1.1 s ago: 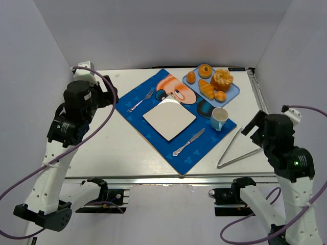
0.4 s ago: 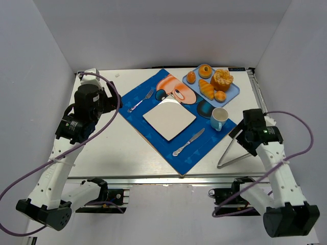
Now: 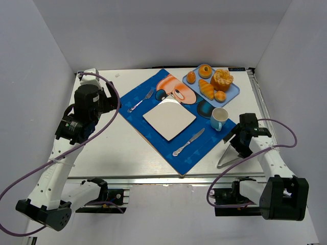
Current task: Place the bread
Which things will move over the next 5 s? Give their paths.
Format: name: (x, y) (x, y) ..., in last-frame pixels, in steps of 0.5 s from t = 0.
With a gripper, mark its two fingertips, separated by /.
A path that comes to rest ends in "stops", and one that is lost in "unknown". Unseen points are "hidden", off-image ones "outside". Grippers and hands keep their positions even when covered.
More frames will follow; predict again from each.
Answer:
metal tongs: (238, 150) (238, 150) (238, 150) (238, 150) (240, 141) (245, 123) (239, 102) (226, 96) (224, 94) (224, 96) (220, 92)
small round bread bun: (220, 96) (220, 96) (220, 96) (220, 96) (220, 96) (220, 96) (220, 96) (220, 96) (220, 96) (221, 96) (216, 89)
robot's left gripper: (99, 100)/(118, 96) (98, 101)/(118, 97) (99, 102)/(118, 98) (99, 102)/(118, 98) (99, 102)/(118, 99) (103, 101)/(122, 98) (104, 101)/(124, 98) (106, 102)/(125, 100) stops
robot's right gripper: (227, 143)/(239, 154) (227, 145)/(239, 156) (226, 148)/(238, 159) (226, 148)/(238, 159) (228, 149)/(237, 157) (240, 127)/(250, 135) (235, 105)/(246, 110) (224, 99)/(234, 101) (222, 98)/(232, 100) (221, 100)/(230, 102) (225, 101)/(230, 102)

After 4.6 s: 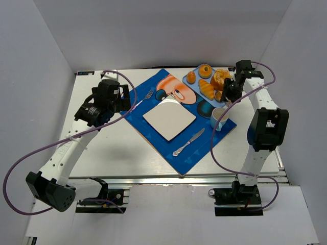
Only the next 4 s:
metal tongs: (224, 96) (220, 91) (210, 92) (179, 116) (176, 118) (177, 110) (238, 97) (246, 126) (242, 153)
small round bread bun: (221, 95) (215, 88) (204, 86) (171, 113) (170, 117) stops
robot's right gripper: (222, 101)/(229, 103) (226, 99)/(230, 100) (199, 95)/(204, 96) (177, 121)/(181, 121) (174, 122)/(182, 122) (174, 115)/(184, 115) (233, 96)/(242, 101) (245, 142)/(252, 148) (234, 152)/(244, 160)

